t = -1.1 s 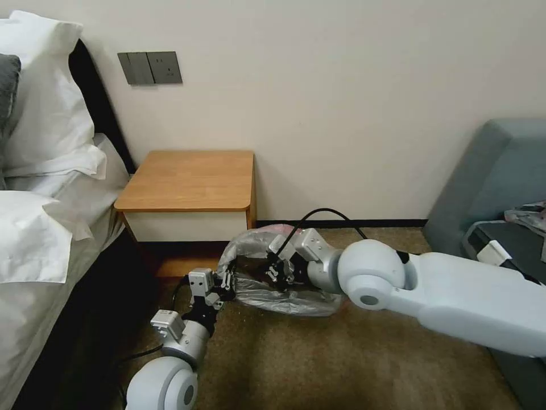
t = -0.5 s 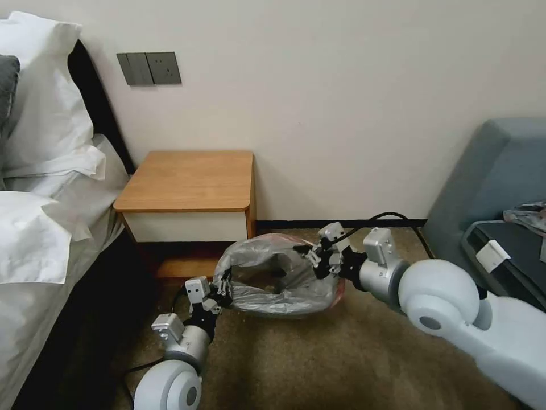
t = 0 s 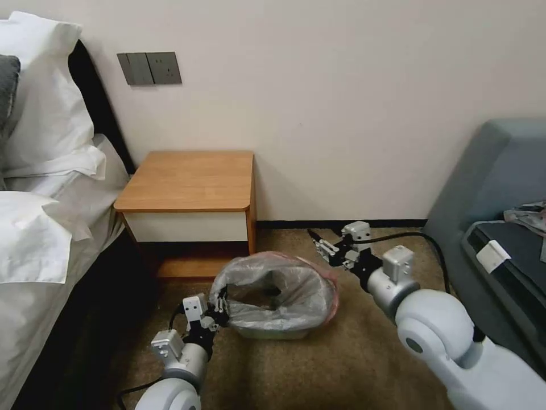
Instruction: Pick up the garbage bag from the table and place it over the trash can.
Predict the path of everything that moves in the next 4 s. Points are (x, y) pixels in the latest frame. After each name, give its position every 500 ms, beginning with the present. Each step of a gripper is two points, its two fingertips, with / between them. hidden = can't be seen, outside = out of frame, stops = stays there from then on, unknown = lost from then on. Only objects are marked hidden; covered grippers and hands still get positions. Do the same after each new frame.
light green trash can: (273, 297) (268, 315) (264, 324) stops
translucent gray garbage bag: (274, 293) (269, 309) (264, 318) (264, 313) stops
robot's left gripper: (223, 284)/(226, 284) (219, 301)/(221, 300) (216, 315)/(219, 314) (205, 310)/(226, 305) (185, 300)/(222, 293) (171, 281)/(215, 280) (143, 284)/(191, 282) stops
robot's right gripper: (329, 223)/(311, 231) (376, 234)/(336, 242) (375, 235)/(334, 244) (371, 238)/(331, 248) (377, 243)/(337, 250) (405, 269)/(360, 272) (420, 289)/(373, 289) stops

